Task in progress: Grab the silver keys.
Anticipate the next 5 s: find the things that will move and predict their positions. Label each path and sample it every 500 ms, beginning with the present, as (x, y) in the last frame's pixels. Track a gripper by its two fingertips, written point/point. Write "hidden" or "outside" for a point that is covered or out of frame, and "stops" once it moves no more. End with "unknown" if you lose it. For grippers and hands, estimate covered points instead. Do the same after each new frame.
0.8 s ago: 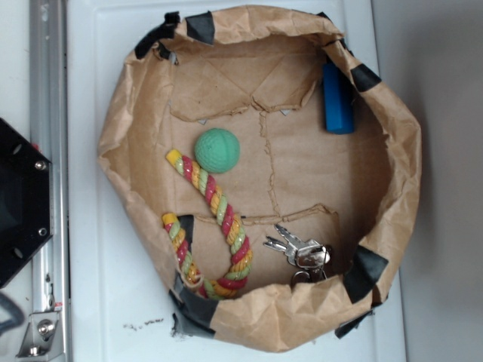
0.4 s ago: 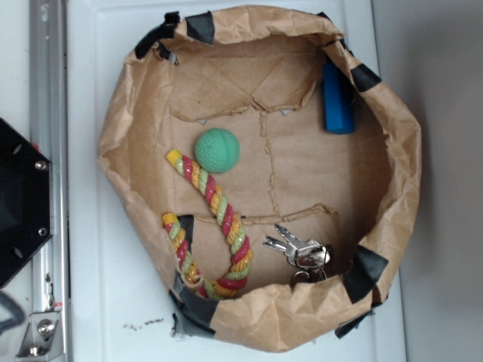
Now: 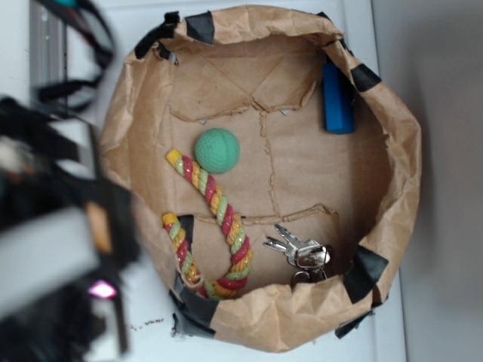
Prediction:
black robot gripper: (87, 332)/(49, 347) (233, 261)/(191, 279) (328, 205)/(284, 225) (338, 178)/(297, 202) (313, 185)/(275, 211) (312, 207)/(273, 230) (299, 217)/(261, 240) (286, 227)/(248, 250) (273, 238)/(236, 260) (280, 238)/(243, 261) (315, 241)/(278, 264)

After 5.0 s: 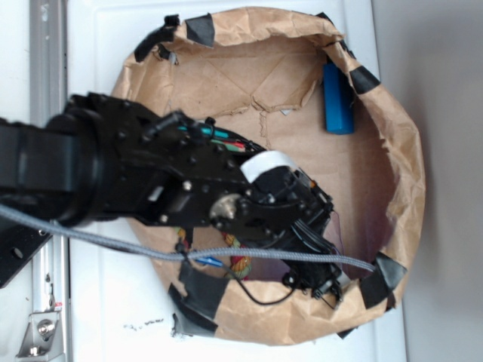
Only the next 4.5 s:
silver keys: hidden hidden (303, 254) hidden hidden (311, 265) hidden hidden (291, 181) (302, 205)
black robot gripper: (315, 241)/(278, 264) (318, 243)/(282, 265) (317, 244)/(285, 266) (311, 252)/(295, 262) (310, 256)/(300, 262) (311, 255)/(301, 262) (312, 244)/(302, 250) (299, 198)/(288, 205) (297, 178)/(286, 186) (308, 198)/(297, 205)

